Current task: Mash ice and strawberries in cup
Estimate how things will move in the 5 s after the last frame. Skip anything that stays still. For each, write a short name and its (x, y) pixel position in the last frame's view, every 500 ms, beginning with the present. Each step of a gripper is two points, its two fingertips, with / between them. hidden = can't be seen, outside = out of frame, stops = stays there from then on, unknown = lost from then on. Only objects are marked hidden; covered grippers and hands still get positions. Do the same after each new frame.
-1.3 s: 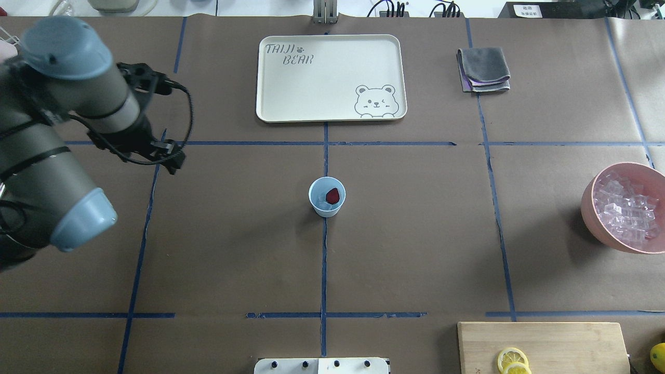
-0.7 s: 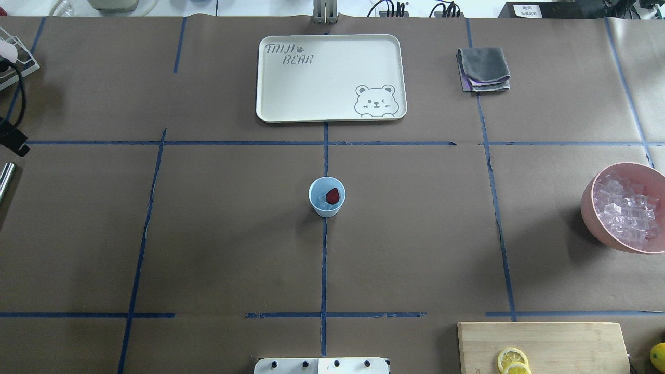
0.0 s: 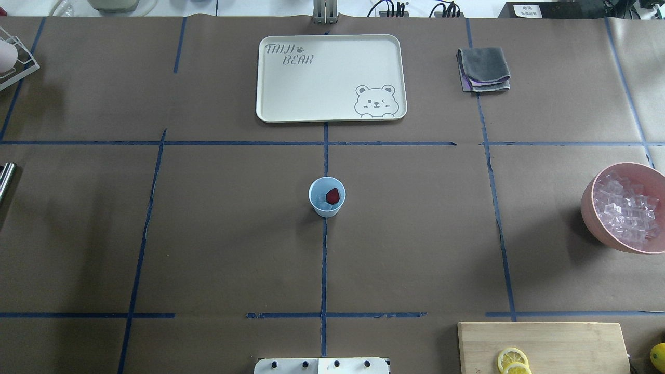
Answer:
steel muddler with black tip: (2, 190) (2, 190) (2, 190) (2, 190) (3, 190) (4, 191) (16, 169) (54, 119) (138, 87) (241, 99) (280, 135)
robot's left gripper: outside/(1, 172) outside/(6, 170) outside/(18, 178) outside/(25, 186) outside/(25, 189) (6, 188)/(18, 189) (21, 158)/(31, 160) (78, 86)/(87, 92) (173, 43)/(179, 51) (252, 76)/(258, 87) (308, 133)/(314, 147)

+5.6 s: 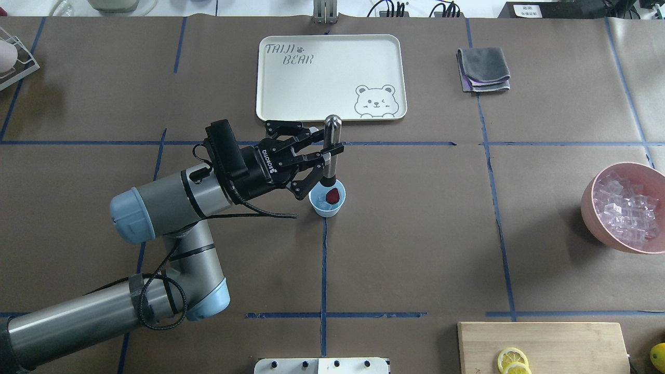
steel muddler with black tip: (330, 151) (327, 165) (325, 179) (335, 171) (343, 146) (300, 129) (249, 115) (152, 114) (55, 113) (19, 158) (8, 179)
robot's left gripper: (338, 132)/(345, 145) (332, 145)/(339, 158) (330, 163)/(337, 175) (339, 154)/(346, 166) (354, 125)/(363, 138) (327, 110)/(338, 121) (258, 85)/(269, 95) (158, 71)/(171, 78) (60, 98)/(75, 104) (21, 148)/(36, 151) (14, 166)/(27, 168)

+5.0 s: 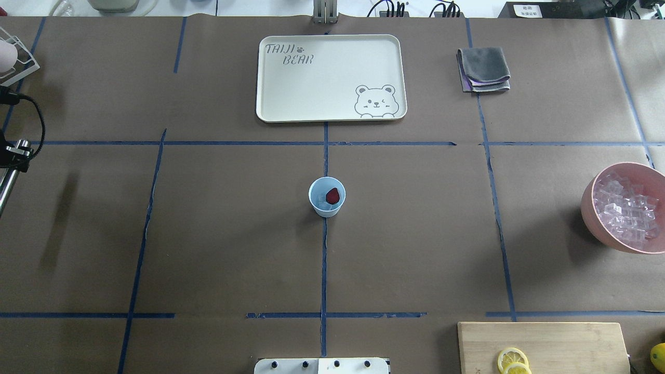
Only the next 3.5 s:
robot's left gripper: (14, 166)/(27, 168) (14, 174)/(27, 176) (2, 172)/(34, 178) outside outside outside outside outside

